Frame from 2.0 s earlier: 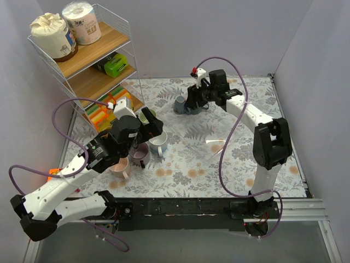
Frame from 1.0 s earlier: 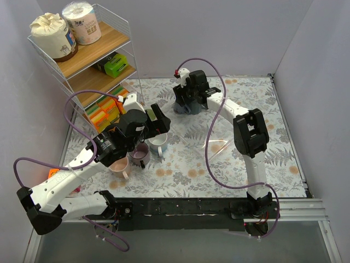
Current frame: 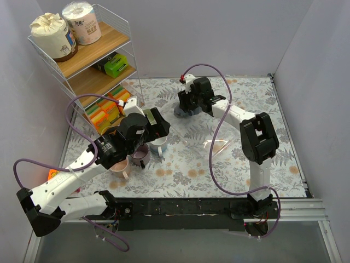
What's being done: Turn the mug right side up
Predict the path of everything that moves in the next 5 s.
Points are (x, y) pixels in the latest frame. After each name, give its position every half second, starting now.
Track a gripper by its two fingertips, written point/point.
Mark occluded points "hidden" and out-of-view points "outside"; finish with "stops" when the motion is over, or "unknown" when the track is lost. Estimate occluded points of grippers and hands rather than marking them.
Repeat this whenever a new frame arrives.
small blue-grey mug: (180, 111) (180, 110) (180, 110) (180, 110) (180, 108) (182, 109) (178, 114) (175, 107) (176, 103) (178, 105) (175, 113)
robot's left gripper: (149, 130)/(169, 124) (149, 132)/(168, 126) (148, 132)/(167, 126) (149, 133)/(168, 127) (149, 133)/(168, 127) (151, 135)/(170, 129) (157, 134)/(175, 130) (165, 120)/(179, 117) (169, 109)/(180, 107) (179, 111)/(181, 111) (176, 113)/(178, 113)
robot's right gripper: (181, 107)/(188, 102) (183, 109)/(190, 105) (186, 110)/(192, 105) (184, 114)/(189, 110) (186, 112)/(187, 112) (187, 113)/(187, 113) (184, 119)/(184, 119) (183, 115)/(183, 115) (184, 112)/(184, 112) (186, 114)/(186, 114) (188, 112)/(192, 113)

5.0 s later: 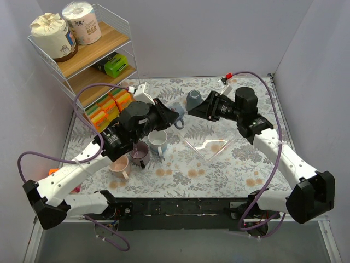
small blue-grey mug: (175, 113) (155, 161) (146, 176) stops
robot's left gripper: (177, 115)/(178, 114) (161, 161)/(163, 160) (152, 178)/(154, 178) (154, 176)/(156, 176) (149, 173)/(167, 170) (158, 147)/(180, 142) (160, 132)/(180, 125) stops
robot's right gripper: (189, 112)/(193, 113) (201, 125)/(208, 126) (201, 126)/(208, 128) (202, 128)/(210, 130) (202, 131)/(212, 131) (197, 109)/(204, 105) (199, 102)/(205, 98) (201, 99)/(206, 95) (200, 104)/(203, 101) (198, 107)/(199, 105) (198, 106)/(199, 105)

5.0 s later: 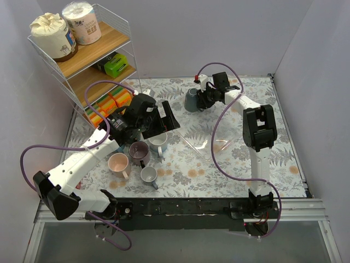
large dark teal mug: (192, 100) (195, 99) (194, 88) (200, 75) (200, 73) (200, 74) (201, 74) (200, 84) (193, 94) (189, 109) (185, 145)
robot's left gripper: (160, 132)/(179, 125) (165, 132)/(183, 125) (178, 122)/(192, 120) (193, 102)/(200, 104) (196, 92)/(201, 94) (200, 94)/(202, 94) (200, 93)/(201, 93) (197, 101)/(198, 100) (189, 105)/(190, 104) (186, 118)/(188, 117) (176, 154)/(179, 154)
robot's right gripper: (198, 106)/(199, 105) (199, 106)/(200, 106) (196, 99)/(197, 99) (201, 85)/(200, 85) (200, 87)/(199, 87) (198, 88)/(198, 87) (198, 88)/(198, 88) (197, 97)/(197, 98) (197, 109)/(199, 112) (203, 118)/(206, 121) (213, 119)/(218, 122)

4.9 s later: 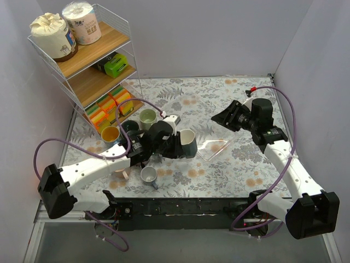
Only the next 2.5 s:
large dark teal mug: (187, 144) (173, 154) (170, 158) stops
robot's left gripper: (181, 151)/(183, 152) (168, 164)/(170, 165) (165, 170)/(168, 170) (160, 171)/(178, 173) (169, 154)/(190, 156) (175, 135)/(197, 138)
robot's right gripper: (212, 118)/(217, 121) (214, 121)/(218, 124) (215, 125)/(219, 128) (215, 124)/(220, 127) (217, 125)/(222, 128) (227, 108)/(233, 111)

